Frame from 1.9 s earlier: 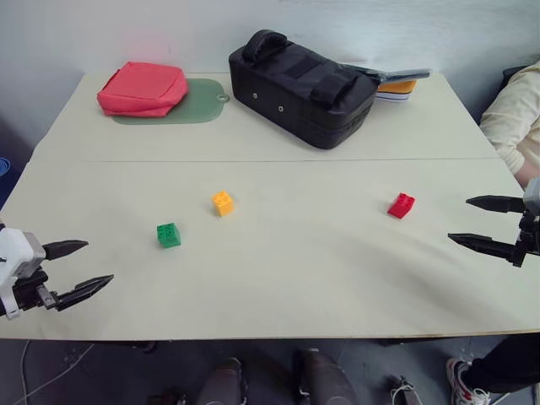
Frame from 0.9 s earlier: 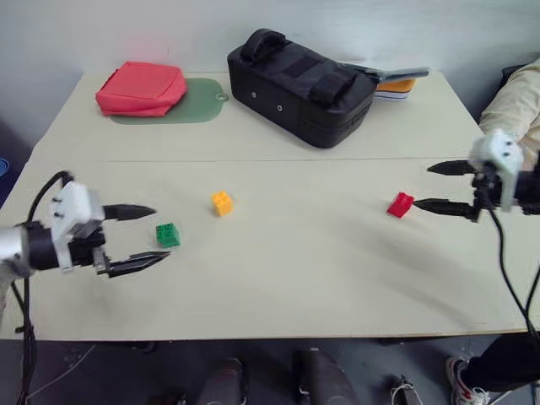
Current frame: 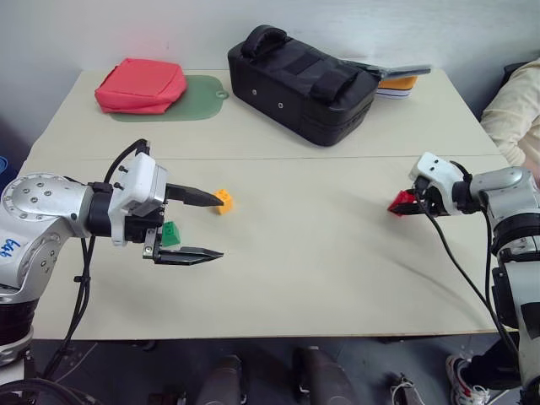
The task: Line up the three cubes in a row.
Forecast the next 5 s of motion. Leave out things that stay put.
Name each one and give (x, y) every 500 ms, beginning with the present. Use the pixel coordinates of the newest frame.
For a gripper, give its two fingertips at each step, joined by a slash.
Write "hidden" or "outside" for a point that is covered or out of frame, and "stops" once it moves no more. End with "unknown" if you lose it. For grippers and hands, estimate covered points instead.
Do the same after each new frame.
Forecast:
red toy brick: (402, 203) (367, 262) (351, 291) (349, 297) (348, 299) (349, 299) (351, 299) (351, 300) (355, 301) stops
green toy brick: (168, 235) hidden hidden hidden (174, 231) (174, 231) (174, 231) (177, 230) (207, 251) (259, 274) (284, 295)
yellow toy brick: (222, 202) (225, 201) (226, 201) (226, 201) (226, 201) (229, 201) (229, 201) (230, 200) (234, 199) (232, 200) (237, 199)
left gripper: (224, 203)/(224, 254) (236, 235)/(225, 289) (243, 248)/(227, 303) (242, 242)/(230, 296) (163, 250)/(173, 289) (119, 252)/(139, 284) (165, 221)/(172, 255) (179, 221)/(185, 243) (214, 242)/(213, 262) (267, 266)/(264, 286) (291, 289)/(288, 307)
right gripper: (402, 192)/(389, 209) (358, 253)/(358, 273) (338, 283)/(342, 304) (337, 275)/(345, 312) (363, 232)/(368, 276) (373, 201)/(375, 247) (357, 207)/(361, 257) (355, 210)/(358, 262) (355, 237)/(363, 289) (361, 278)/(375, 335) (363, 280)/(376, 338)

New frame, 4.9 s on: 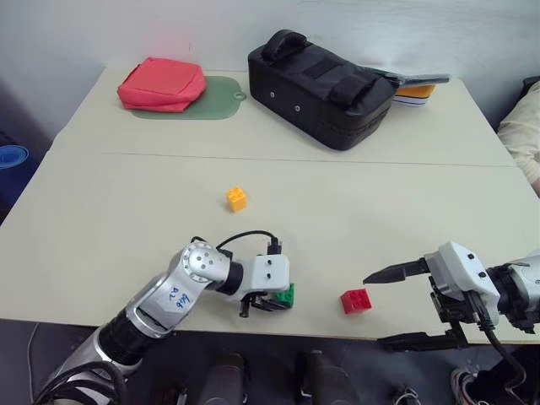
yellow toy brick: (237, 199) (237, 199) (237, 199) (237, 199) (237, 199) (232, 200) (235, 199) (232, 203) (227, 207) (200, 269) (202, 285)
left gripper: (291, 289)/(289, 307) (291, 289)/(288, 307) (289, 289)/(285, 313) (281, 286)/(279, 321) (273, 283)/(272, 328) (175, 251)/(174, 293) (197, 197)/(208, 229) (218, 191)/(228, 217) (230, 199)/(237, 218) (213, 262)/(209, 282) (218, 279)/(212, 299)
right gripper: (363, 282)/(376, 340) (363, 275)/(374, 332) (364, 270)/(372, 326) (364, 266)/(372, 321) (364, 262)/(372, 316) (379, 259)/(385, 309) (372, 230)/(371, 279) (365, 222)/(362, 271) (360, 221)/(356, 269) (359, 251)/(364, 301) (359, 264)/(366, 316)

